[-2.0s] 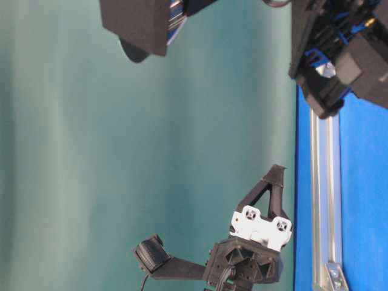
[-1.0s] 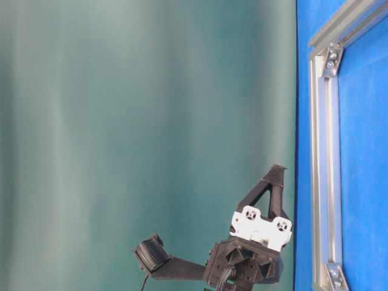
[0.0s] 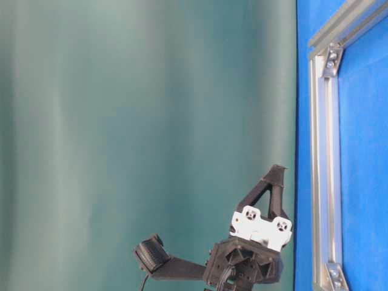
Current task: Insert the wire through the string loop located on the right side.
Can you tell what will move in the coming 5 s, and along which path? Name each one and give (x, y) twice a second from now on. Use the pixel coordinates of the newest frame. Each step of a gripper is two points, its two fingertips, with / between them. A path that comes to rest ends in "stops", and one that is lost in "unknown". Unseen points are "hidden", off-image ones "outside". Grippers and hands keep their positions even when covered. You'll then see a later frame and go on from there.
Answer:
left gripper: (281, 165)/(279, 166) (280, 164)/(278, 165) (280, 164)/(278, 165) (279, 164)/(278, 165) (279, 164)/(278, 165) (279, 164)/(278, 165) (279, 164)/(278, 165) (280, 164)/(278, 165) (282, 162)/(280, 163) (311, 152)/(307, 153) (336, 118)/(332, 119)

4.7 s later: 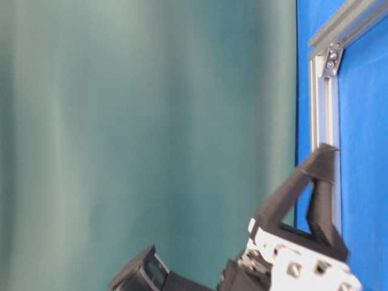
left gripper: (332, 145)/(327, 147) (340, 96)/(335, 98) (349, 46)/(343, 48) (345, 15)/(339, 18) (366, 0)/(335, 26) outside outside outside outside outside outside

